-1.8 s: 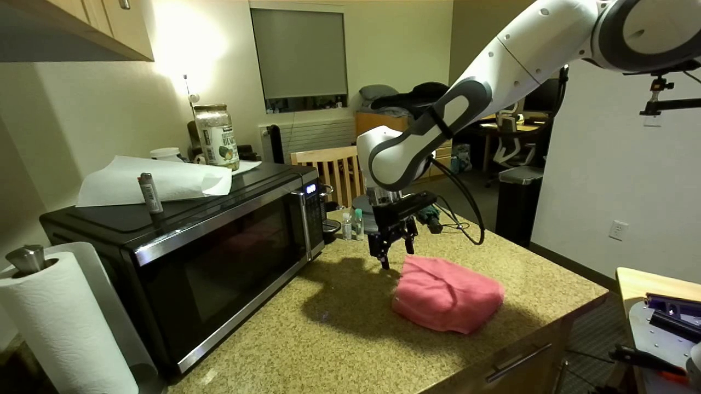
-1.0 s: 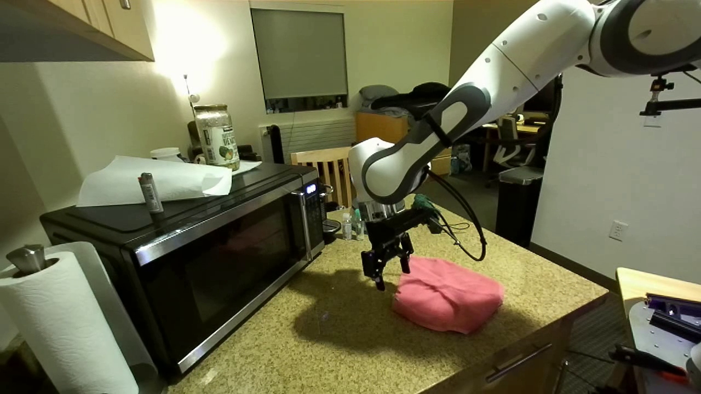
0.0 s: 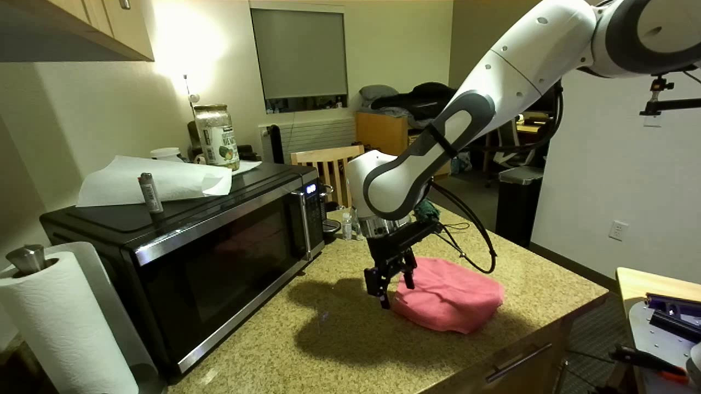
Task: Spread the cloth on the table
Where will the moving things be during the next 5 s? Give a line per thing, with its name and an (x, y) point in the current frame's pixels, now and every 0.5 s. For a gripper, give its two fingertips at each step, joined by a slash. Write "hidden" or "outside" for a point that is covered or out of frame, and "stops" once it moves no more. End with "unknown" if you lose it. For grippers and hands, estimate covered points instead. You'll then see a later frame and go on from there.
gripper: (411, 288)/(388, 307) (409, 292)/(386, 310) (409, 291)/(387, 309) (411, 296)/(391, 312) (414, 298)/(393, 316) (414, 298)/(392, 316) (412, 297)/(391, 316) (406, 297)/(387, 314) (401, 305)/(393, 312) (397, 307)/(396, 308) (390, 304)/(388, 305)

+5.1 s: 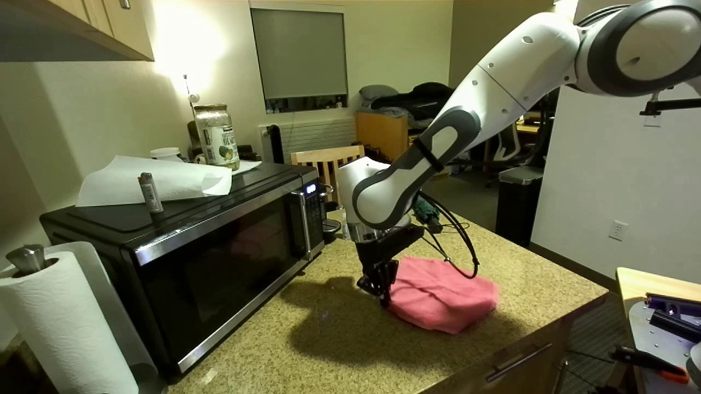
pink cloth: (440, 293) (430, 293) (422, 293) (413, 293) (405, 292) (401, 291) stops
gripper: (388, 303)/(387, 304) (375, 301)/(373, 302) (365, 298)/(364, 299) (356, 293)/(355, 294) (349, 288)/(348, 289) (345, 286)/(344, 287) (348, 283)/(340, 290) (349, 282)/(339, 291) (350, 282)/(330, 300) (341, 283)/(319, 303) (341, 281)/(319, 303)

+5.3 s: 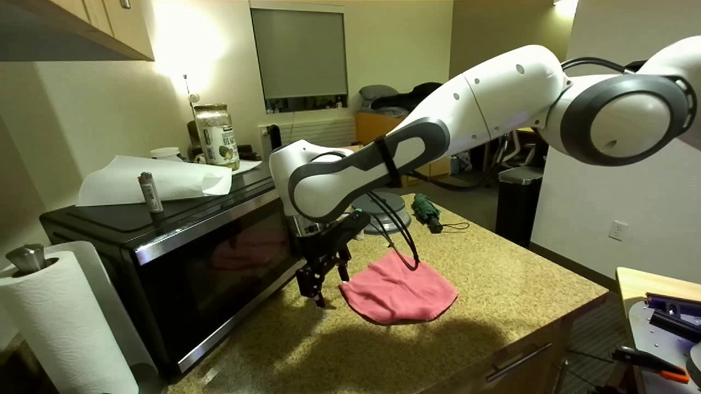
gripper: (346, 280)/(323, 304) (367, 281)/(346, 308) (389, 276)/(369, 304) (390, 276)/(371, 303) (390, 279)/(371, 306) (390, 290)/(370, 317) (388, 294)/(365, 318) (387, 298)/(364, 322) (397, 315)/(372, 340) (417, 328)/(391, 353) (426, 331)/(400, 356)

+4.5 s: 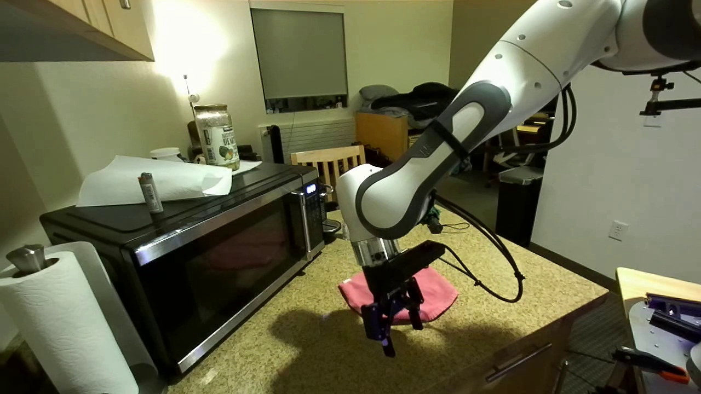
gripper: (418, 329)/(392, 353) (427, 331)/(400, 356) (427, 327)/(399, 352) (427, 320)/(398, 342) (422, 321)/(389, 337) (426, 314)/(392, 327) (429, 311)/(394, 322) (427, 300)/(392, 309) (421, 288)/(388, 296) (414, 285)/(382, 294) (412, 292)/(381, 300)

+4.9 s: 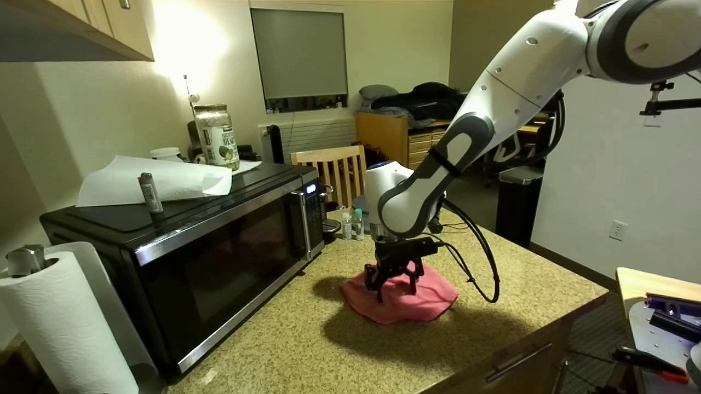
gripper: (413, 291)/(382, 300) (409, 290)/(378, 298) (412, 278)/(383, 285) (413, 274)/(384, 281) (417, 273)/(388, 280) (417, 276)/(388, 283) (402, 289)/(371, 297) (399, 296)/(366, 305) (411, 300)/(375, 310) (432, 312)/(393, 320) (455, 315)/(415, 315)

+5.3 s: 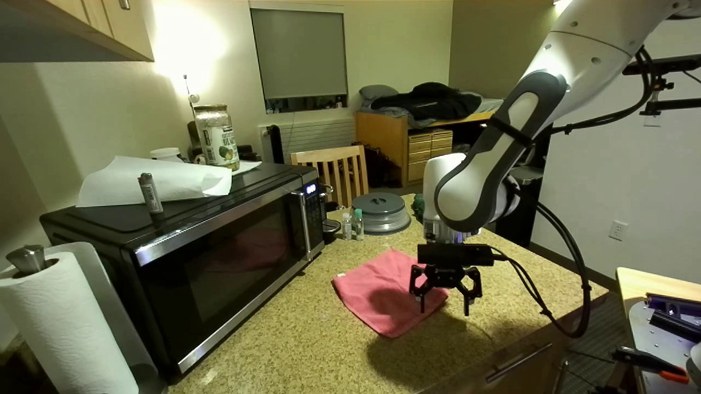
gripper: (465, 314)/(425, 311) (477, 307)/(438, 299) (473, 293)/(434, 283) (470, 269)/(434, 270) (456, 248)/(424, 256) (442, 259)/(417, 273) (441, 264)/(418, 279) (434, 267)/(412, 286) (409, 260)/(386, 278) (396, 268)/(372, 282) (390, 276)/(365, 289)

